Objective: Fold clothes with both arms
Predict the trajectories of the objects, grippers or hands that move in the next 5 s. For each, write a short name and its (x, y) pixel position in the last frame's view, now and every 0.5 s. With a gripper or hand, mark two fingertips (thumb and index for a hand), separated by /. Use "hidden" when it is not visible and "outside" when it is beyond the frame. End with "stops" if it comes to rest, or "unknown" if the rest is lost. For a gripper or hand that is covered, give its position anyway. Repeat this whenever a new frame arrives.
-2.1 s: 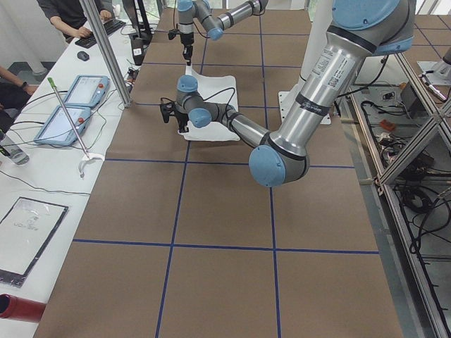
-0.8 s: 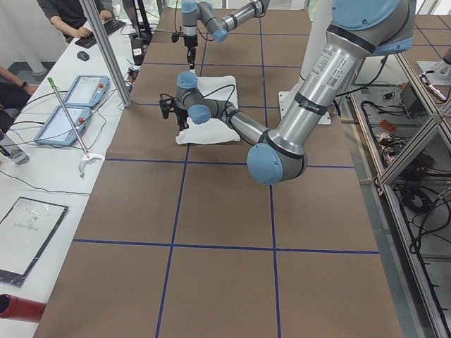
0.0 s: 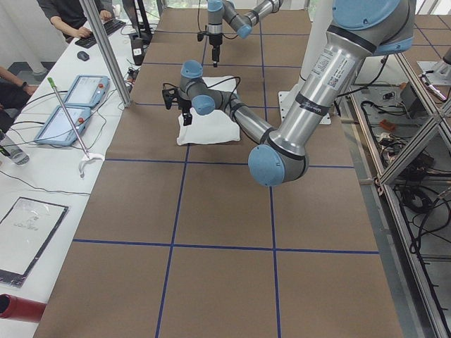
white cloth: (209, 110) (209, 110) (210, 110) (211, 109) (221, 102) (235, 92) (247, 84) stops
robot's left gripper: (186, 125)/(182, 110) (186, 122)/(182, 107) (185, 123)/(181, 107) (185, 123)/(181, 108) (185, 122)/(181, 107) (186, 119)/(181, 104) (191, 117)/(187, 102) (198, 114)/(194, 99) (235, 108)/(230, 95) (257, 115)/(249, 104) (255, 116)/(249, 107)
robot's right gripper: (218, 69)/(220, 64) (230, 77)/(231, 71) (234, 82)/(234, 76) (235, 81)/(235, 80) (240, 72)/(240, 72) (259, 59)/(259, 59) (287, 62)/(287, 62) (287, 64)/(286, 60) (257, 55)/(258, 52) (244, 47)/(246, 45) (243, 46)/(245, 44)

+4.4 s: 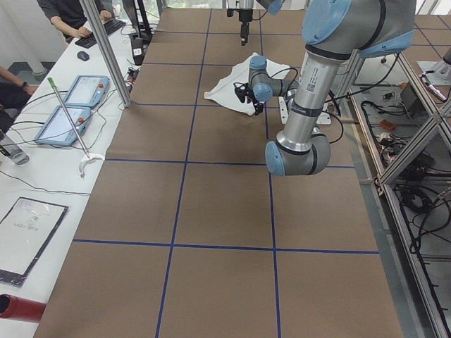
white cloth: (248, 85) (248, 85) (248, 85) (241, 89) (228, 96) (220, 99) (213, 101) (206, 103) stops
human hand on the right: (102, 18)/(106, 20) (102, 18)/(106, 20) (102, 18)/(106, 20) (102, 18)/(106, 20) (102, 18)/(106, 20) (101, 15)/(104, 18) (100, 12)/(100, 15) (99, 9)/(97, 13) outside outside outside
robot's left gripper: (256, 114)/(249, 103) (255, 116)/(249, 107) (253, 114)/(250, 110) (238, 112)/(238, 111) (208, 115)/(208, 115) (181, 114)/(181, 114) (168, 111)/(168, 111) (163, 112)/(163, 111) (160, 113)/(159, 103) (174, 114)/(173, 100) (194, 107)/(194, 91)
robot's right gripper: (244, 47)/(246, 45) (243, 47)/(245, 44) (242, 46)/(244, 44) (241, 45)/(243, 43) (239, 43)/(242, 41) (238, 43)/(241, 40) (237, 42)/(240, 40) (236, 43)/(239, 40) (233, 46)/(235, 43) (235, 58)/(237, 52) (238, 77)/(238, 68)

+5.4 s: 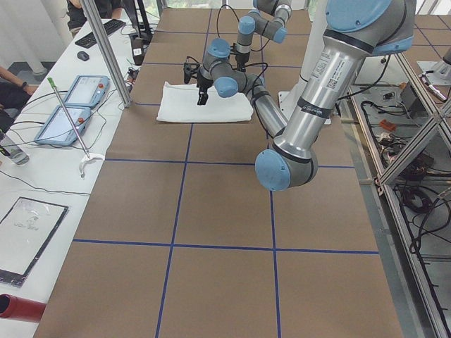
robot's right gripper: (242, 86)/(240, 76) (246, 93)/(243, 82) (247, 95)/(243, 84) (247, 95)/(244, 84) (246, 92)/(242, 81) (246, 84)/(242, 74) (242, 76)/(238, 65) (228, 80)/(225, 70) (220, 88)/(217, 77) stops

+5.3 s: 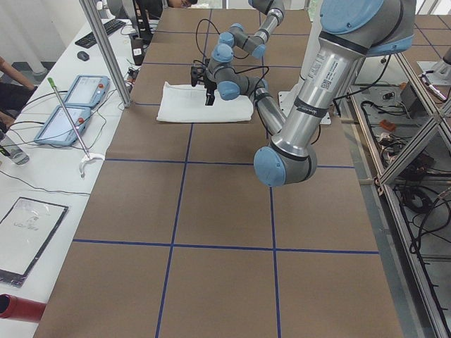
human hand on the left: outside outside outside outside outside outside outside outside (87, 20)/(90, 23) (87, 34)/(90, 38) (87, 48)/(90, 53)
robot's left gripper: (207, 105)/(207, 89) (207, 102)/(207, 86) (208, 102)/(207, 86) (227, 109)/(224, 94) (249, 117)/(244, 104) (251, 121)/(246, 110) (250, 122)/(246, 113) (249, 119)/(247, 115) (248, 111)/(247, 110) stops
robot's right gripper: (223, 89)/(219, 79) (222, 81)/(218, 70) (222, 72)/(218, 62) (227, 66)/(224, 58) (232, 68)/(230, 60) (234, 69)/(232, 62) (234, 69)/(232, 62) (234, 69)/(232, 62) (235, 72)/(235, 65) (240, 82)/(245, 74) (244, 88)/(251, 80)

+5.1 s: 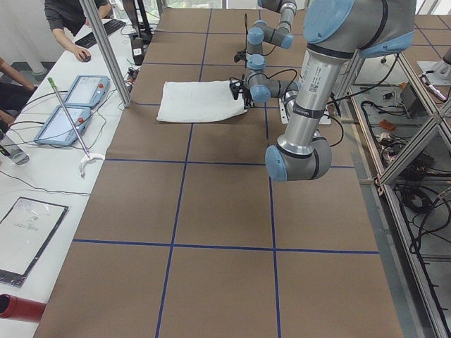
human hand on the right: (90, 20)/(87, 23) (81, 23)/(78, 27) (73, 26)/(69, 30) stops

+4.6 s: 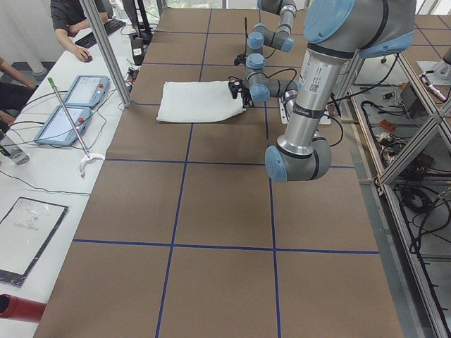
white cloth: (203, 101) (203, 101) (203, 101) (203, 101) (203, 101) (203, 101) (204, 100) (214, 102) (231, 105) (224, 107) (219, 108)
robot's left gripper: (245, 108)/(244, 107) (244, 108)/(244, 107) (244, 108)/(244, 107) (244, 108)/(244, 107) (244, 108)/(244, 107) (244, 108)/(243, 107) (244, 106)/(244, 105) (261, 100)/(260, 99) (277, 95)/(277, 94) (259, 92)/(259, 91) (230, 92)/(229, 91)
robot's right gripper: (248, 91)/(250, 89) (246, 92)/(252, 85) (246, 93)/(253, 85) (246, 93)/(253, 86) (248, 93)/(251, 89) (249, 91)/(249, 91) (249, 89)/(249, 89) (258, 81)/(258, 80) (268, 73)/(268, 73) (254, 71)/(255, 71) (233, 70)/(233, 70)

